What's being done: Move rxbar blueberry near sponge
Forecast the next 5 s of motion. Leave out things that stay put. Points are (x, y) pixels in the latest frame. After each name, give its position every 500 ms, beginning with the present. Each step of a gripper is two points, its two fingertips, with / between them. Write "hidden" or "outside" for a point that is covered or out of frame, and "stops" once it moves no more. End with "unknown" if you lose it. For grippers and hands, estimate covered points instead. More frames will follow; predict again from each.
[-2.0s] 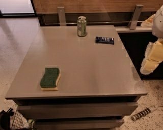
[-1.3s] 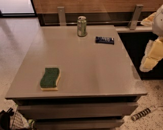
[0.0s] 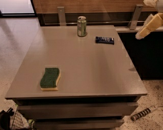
robot gripper with yellow fingers: (137, 38)/(144, 2) (132, 37)/(141, 7) (127, 38)/(137, 13) (122, 39)/(133, 19) (117, 42)/(127, 24) (111, 46)/(120, 30) (107, 47)/(116, 33) (104, 46)/(113, 34) (103, 44)/(111, 34) (104, 42)/(110, 34) (104, 40)/(108, 35)

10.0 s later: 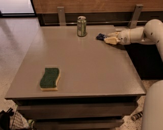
blue rxbar blueberry bar: (106, 38) (106, 38) (106, 38) (107, 38) (110, 36) (113, 34) (115, 38) (110, 51) (100, 63) (87, 74) (74, 85)
robot gripper with yellow fingers: (104, 40)/(108, 35) (104, 40)/(108, 35) (104, 40)/(108, 35) (105, 39)/(109, 34) (108, 38)/(112, 31) (112, 37)/(116, 29) (114, 42)/(116, 32) (109, 55)/(112, 45) (99, 67)/(101, 56) (86, 78)/(88, 67) (73, 90)/(74, 78)

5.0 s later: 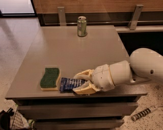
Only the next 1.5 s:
blue rxbar blueberry bar: (74, 85) (74, 85) (74, 87) (74, 88)
robot gripper with yellow fingers: (73, 90)/(74, 78) (73, 90)/(74, 78) (74, 96)/(74, 76) (74, 101)/(75, 73)

